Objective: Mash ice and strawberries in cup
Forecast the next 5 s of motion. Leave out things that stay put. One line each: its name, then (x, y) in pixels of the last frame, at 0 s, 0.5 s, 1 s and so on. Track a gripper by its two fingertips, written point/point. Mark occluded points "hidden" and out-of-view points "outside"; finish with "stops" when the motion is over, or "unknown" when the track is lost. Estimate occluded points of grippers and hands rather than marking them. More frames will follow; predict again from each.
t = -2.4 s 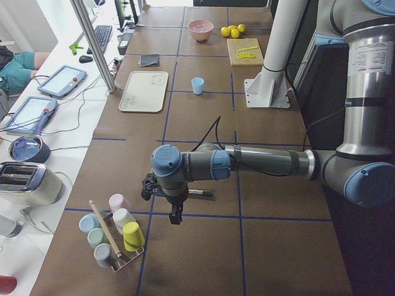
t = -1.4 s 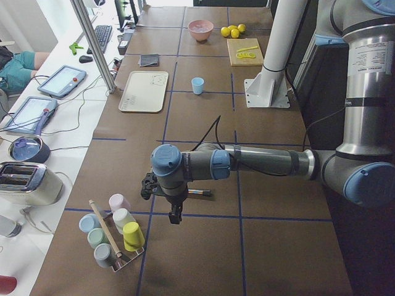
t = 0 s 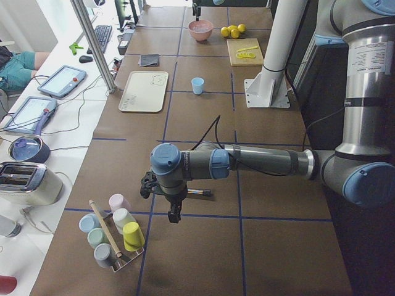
robot's right gripper: (197, 23)/(194, 18) (200, 28)/(197, 23) (203, 30)/(200, 26) (203, 32)/(200, 28) (204, 33)/(201, 29) (203, 33)/(201, 30) (202, 30)/(201, 29) (195, 27)/(194, 26) (192, 43)/(191, 42) (198, 66)/(198, 64) (203, 78)/(203, 76)

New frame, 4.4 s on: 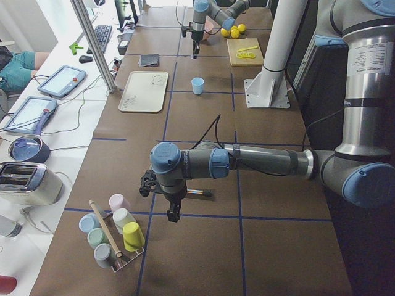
robot's right gripper: (197, 63)/(196, 62) (203, 78)/(202, 75) (201, 80)/(201, 78) (201, 82)/(201, 75) (199, 73)/(199, 65) (199, 50)/(197, 42) (200, 33)/(197, 27) (204, 29)/(200, 23) (206, 29)/(203, 24) stops

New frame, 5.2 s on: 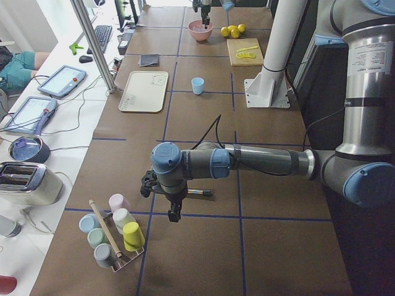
robot's right gripper: (206, 30)/(203, 26) (204, 27)/(203, 25) (198, 20)/(197, 18) (194, 41)/(193, 39) (198, 68)/(198, 66) (199, 76)/(199, 74) (198, 79)/(199, 74) (194, 76)/(195, 67) (189, 55)/(188, 47) (191, 33)/(188, 26) (199, 26)/(196, 21)

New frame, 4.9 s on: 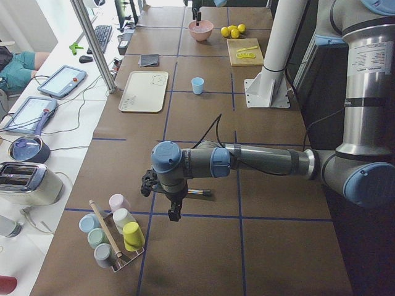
robot's right gripper: (198, 26)/(195, 21) (201, 27)/(198, 22) (200, 28)/(197, 23) (200, 30)/(197, 25) (200, 30)/(198, 27) (198, 27)/(197, 26) (191, 28)/(190, 27) (190, 52)/(190, 50) (197, 69)/(197, 67) (201, 77)/(201, 75) (201, 79)/(202, 73)

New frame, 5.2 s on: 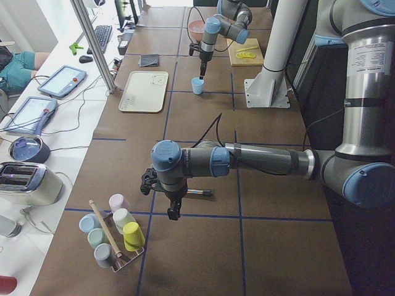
robot's left gripper: (178, 216)/(183, 194) (177, 215)/(183, 193) (176, 212)/(182, 190) (171, 207)/(178, 186) (163, 202)/(172, 182) (159, 198)/(168, 178) (161, 186)/(169, 167) (180, 169)/(183, 151) (193, 164)/(194, 148) (195, 165)/(197, 150) (190, 170)/(193, 155)
robot's right gripper: (201, 80)/(202, 72) (194, 74)/(195, 66) (181, 55)/(180, 47) (182, 30)/(179, 23) (197, 13)/(193, 8) (205, 4)/outside stops

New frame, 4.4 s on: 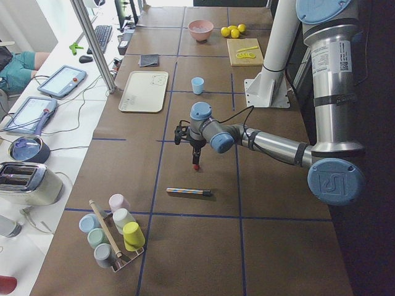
red strawberry: (196, 166) (196, 166) (196, 166) (196, 165) (191, 154) (186, 144) (185, 116) (188, 96) (193, 81) (196, 72) hidden
robot's left gripper: (196, 165)/(197, 150) (191, 170)/(193, 155) (192, 173)/(195, 158) (195, 171)/(196, 163) (195, 167)/(195, 162) (187, 149)/(188, 145) (184, 112)/(185, 108) (191, 86)/(191, 82) (195, 74)/(195, 71) (196, 74)/(196, 71) (196, 77)/(196, 69)

